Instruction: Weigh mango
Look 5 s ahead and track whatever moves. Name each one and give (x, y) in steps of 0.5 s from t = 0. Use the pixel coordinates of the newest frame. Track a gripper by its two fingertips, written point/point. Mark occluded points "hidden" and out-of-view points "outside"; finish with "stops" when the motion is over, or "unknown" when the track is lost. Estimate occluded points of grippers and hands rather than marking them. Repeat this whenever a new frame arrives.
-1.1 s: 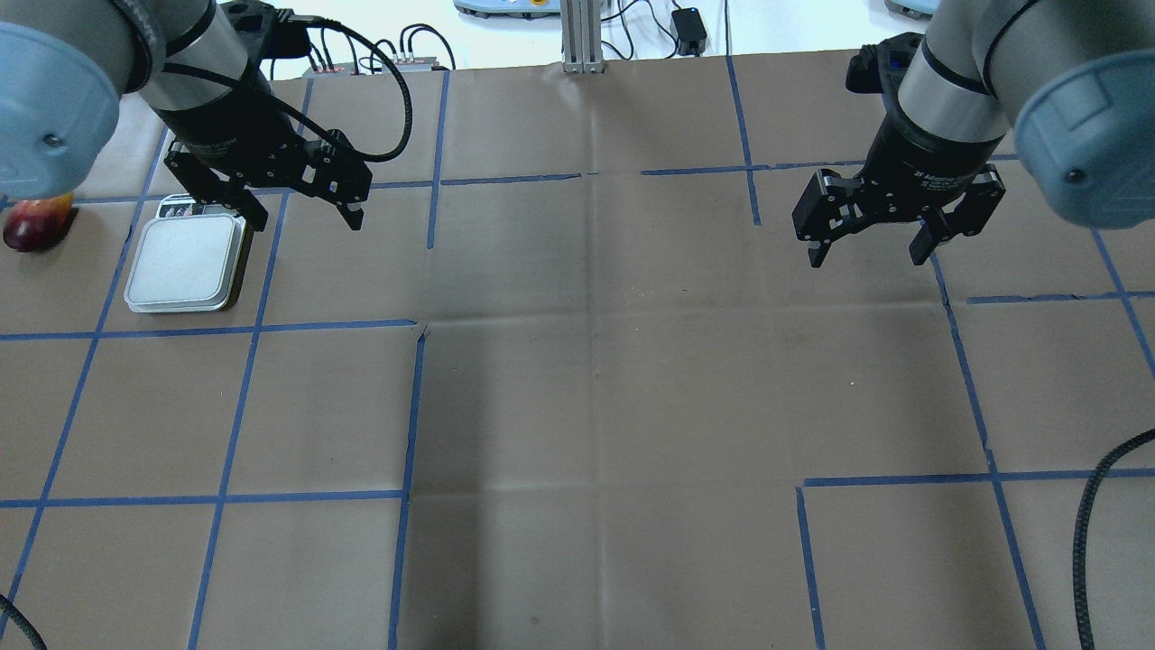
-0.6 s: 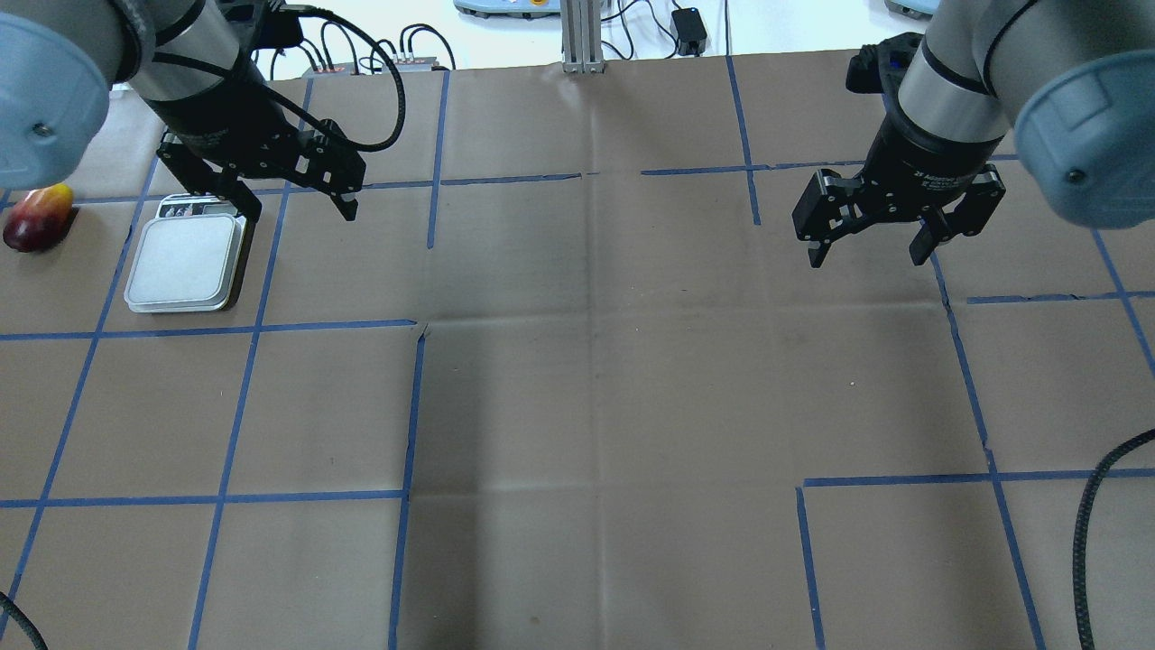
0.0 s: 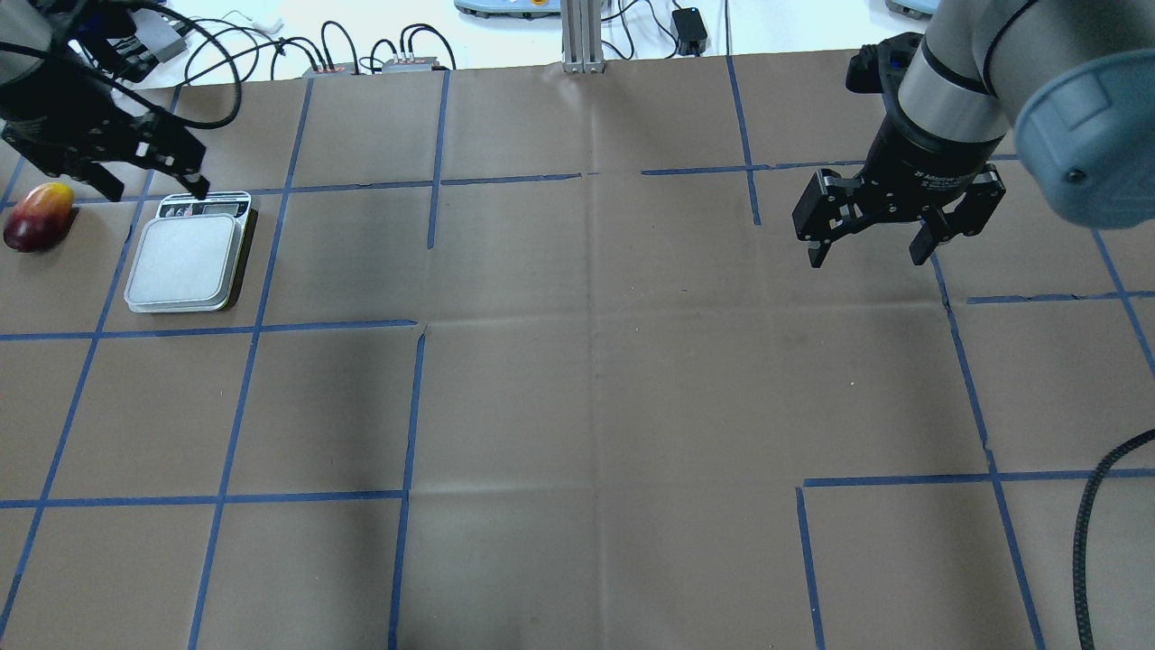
red and yellow mango: (38, 217) (38, 217) (38, 217) (38, 217) (38, 217) (41, 218) (31, 205) (53, 193) (134, 197) (170, 225) (173, 233)
robot's left gripper: (124, 195)/(203, 194) outside/(31, 197) outside outside/(10, 192) (24, 195)/(67, 205) (36, 210)/(76, 219) (34, 206)/(63, 212) (32, 178)/(65, 179) (130, 199)/(166, 194) (166, 229)/(202, 223) (160, 226)/(201, 220)

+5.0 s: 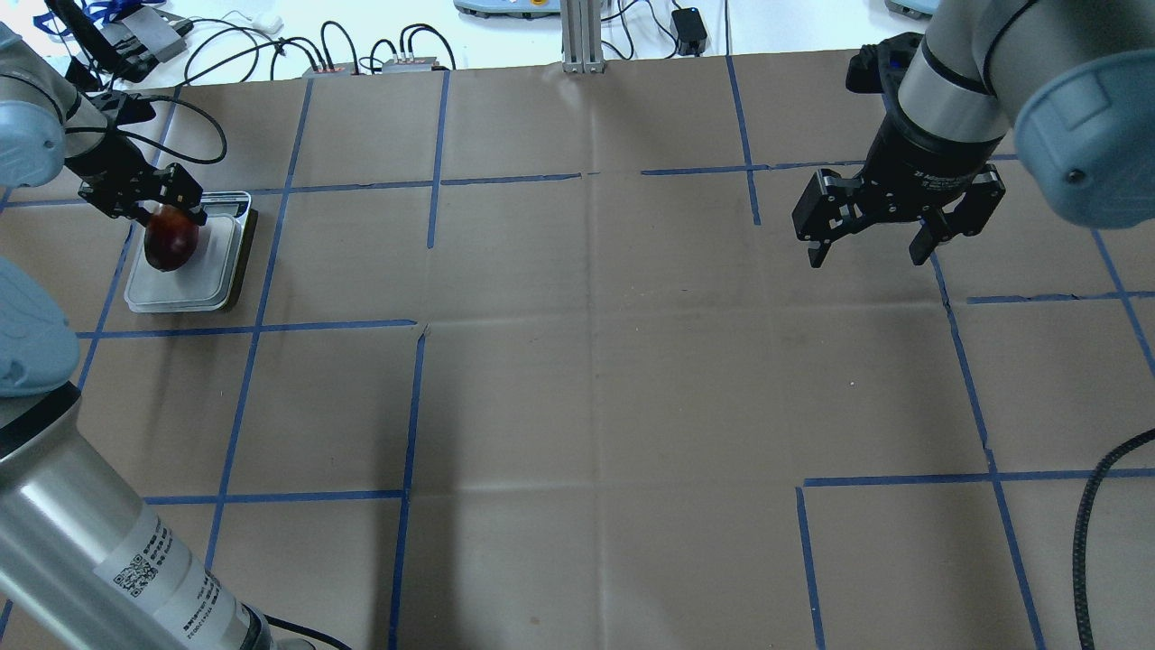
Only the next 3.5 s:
robot's left gripper: (160, 226)/(201, 220) (109, 200)/(169, 192) (100, 166)/(172, 149) (201, 169)/(282, 146) (277, 226)/(361, 211) (277, 236)/(363, 225) (269, 232)/(357, 221) (271, 228)/(358, 217)

